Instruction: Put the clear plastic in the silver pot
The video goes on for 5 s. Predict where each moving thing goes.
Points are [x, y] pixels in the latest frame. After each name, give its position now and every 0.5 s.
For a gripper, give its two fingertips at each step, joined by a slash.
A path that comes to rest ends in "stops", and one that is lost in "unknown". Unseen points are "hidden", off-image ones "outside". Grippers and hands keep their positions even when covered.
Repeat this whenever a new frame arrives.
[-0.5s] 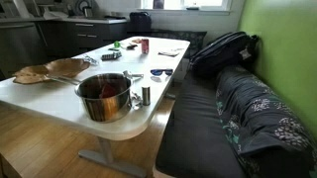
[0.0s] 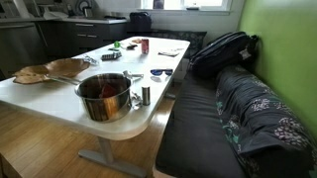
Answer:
gripper: outside outside outside outside [102, 6]/[86, 9] [101, 37]/[85, 36] [108, 43]/[93, 40] [103, 45]/[87, 43] [98, 47]/[82, 45] [97, 51]/[81, 50] [99, 54]/[86, 54]

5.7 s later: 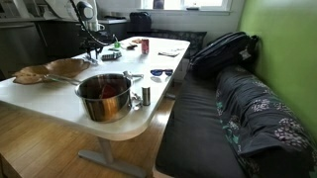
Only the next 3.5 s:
clear plastic wrapper: [91, 60] [97, 57] [108, 41] [105, 40] [98, 39] [87, 41] [84, 53] [82, 65]
gripper: [97, 58]/[91, 58] [98, 54]/[98, 54] [110, 38]/[110, 38] [109, 37]/[109, 37] [104, 41]/[103, 41] [85, 29]/[85, 29] [91, 44]/[91, 44] [94, 66]/[94, 66]

